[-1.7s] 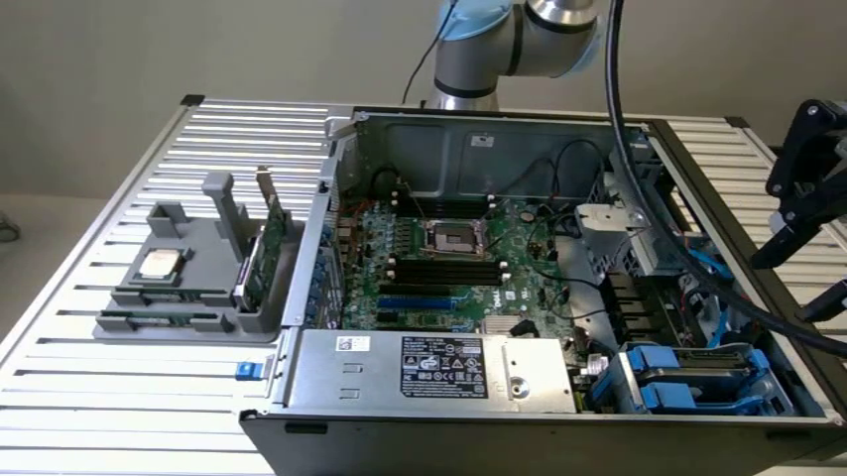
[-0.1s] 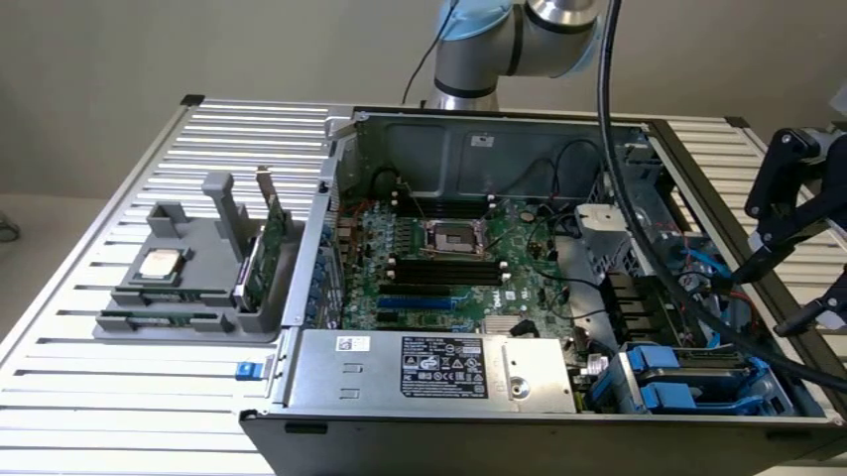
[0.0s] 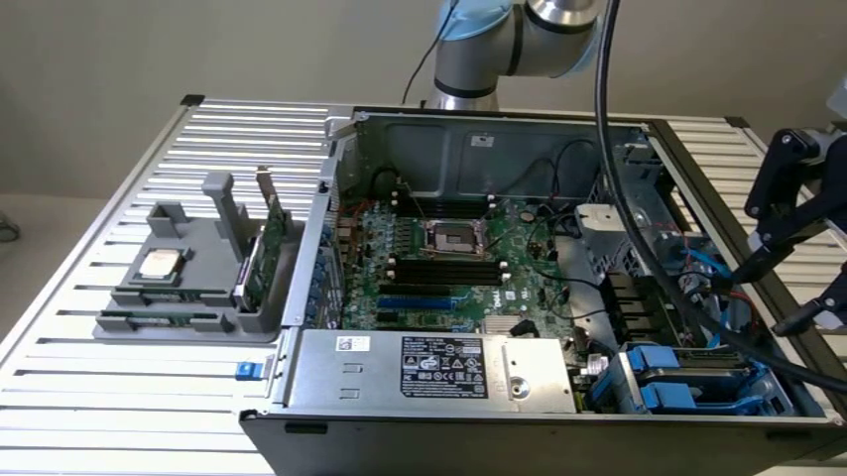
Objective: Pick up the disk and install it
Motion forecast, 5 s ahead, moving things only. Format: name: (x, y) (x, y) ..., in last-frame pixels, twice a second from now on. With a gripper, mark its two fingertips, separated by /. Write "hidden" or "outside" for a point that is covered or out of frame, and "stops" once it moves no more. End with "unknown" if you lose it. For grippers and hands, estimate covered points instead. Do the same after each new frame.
gripper: (745, 280)/(784, 327) (742, 280)/(776, 327) (740, 280)/(769, 326) (739, 281)/(762, 327) (739, 283)/(757, 329) (739, 286)/(752, 330) (739, 289)/(747, 332) (741, 291)/(744, 332) (743, 293)/(741, 332) stops

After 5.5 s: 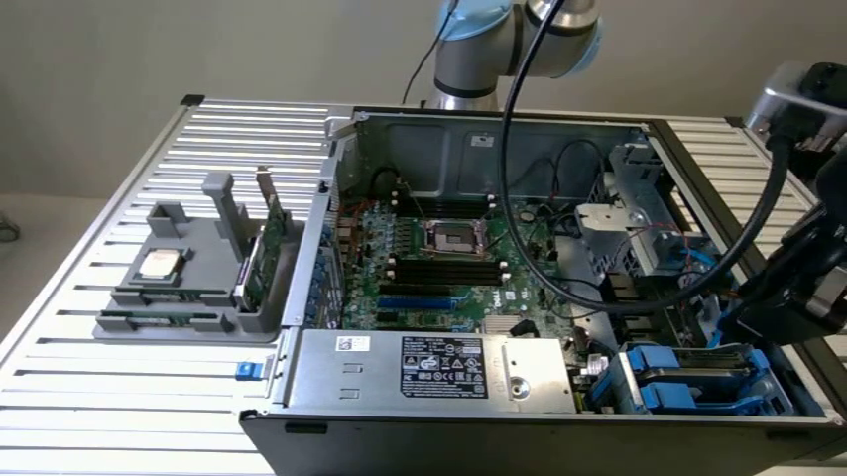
gripper: (751, 298)/(734, 331) (753, 302)/(732, 331) (755, 305)/(729, 332) (757, 309)/(727, 333) (758, 311)/(725, 331) (759, 312)/(723, 329) (761, 316)/(722, 329) (763, 321)/(721, 331) (762, 318)/(718, 326) stops

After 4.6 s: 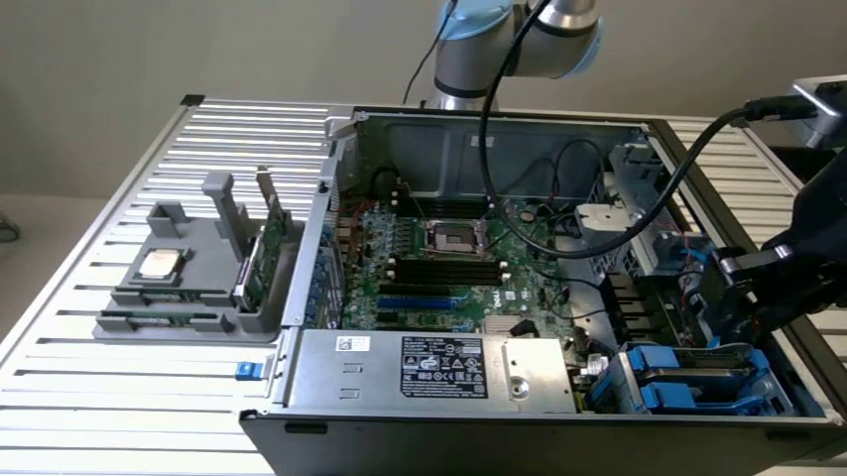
gripper: (762, 318)/(717, 323) (767, 321)/(719, 323) (769, 324)/(719, 322) (761, 323)/(712, 319) (759, 318)/(709, 312) (760, 318)/(710, 309) (761, 319)/(710, 308) (757, 319)/(706, 307) (750, 318)/(699, 305) (752, 312)/(700, 300) (760, 310)/(708, 299)

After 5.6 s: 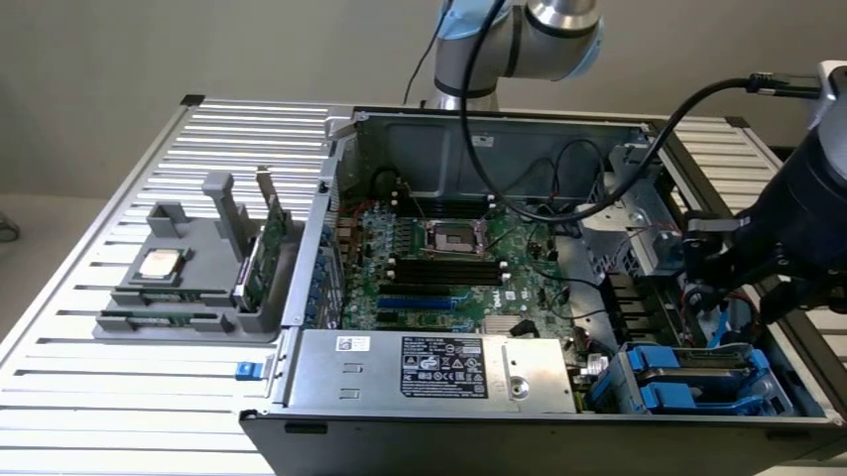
gripper: (764, 310)/(710, 299) (762, 314)/(708, 303) (758, 321)/(704, 309) (753, 318)/(700, 306) (753, 317)/(700, 305) (753, 317)/(700, 305) (752, 317)/(701, 305) (736, 314)/(715, 309) (730, 313)/(720, 310) (727, 313)/(718, 311) (718, 312)/(708, 309)

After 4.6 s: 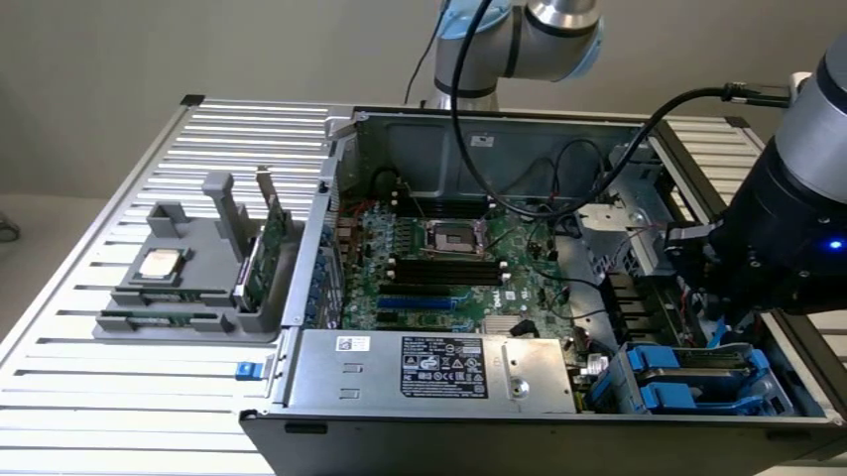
red and black power cable: (717, 303) (714, 302) (713, 303) (715, 306) (718, 310) (721, 316) (723, 320) (724, 323) (723, 323) (722, 321) (724, 314)
gripper: (726, 313)/(716, 311) (716, 311)/(707, 309) (712, 307)/(703, 305) (715, 307)/(706, 305) (723, 317)/(713, 315) (722, 326)/(712, 324) (719, 329)/(709, 327) (720, 332)/(710, 330) (718, 334)/(708, 331) (715, 332)/(705, 329) (720, 332)/(696, 325)

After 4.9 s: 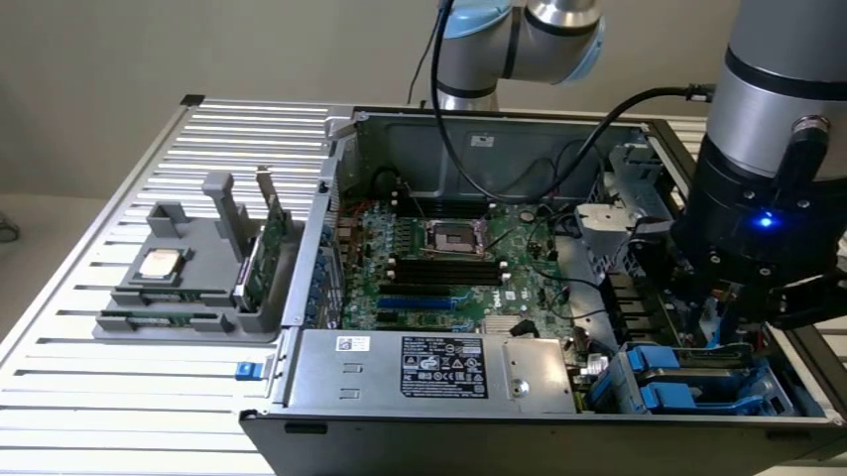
gripper: (716, 331)/(701, 327) (731, 334)/(684, 319) (737, 335)/(681, 316) (739, 339)/(682, 318) (741, 343)/(684, 320) (745, 346)/(688, 323) (751, 350)/(694, 326) (759, 354)/(701, 329) (776, 351)/(715, 326) (787, 352)/(725, 325) (789, 354)/(727, 326)

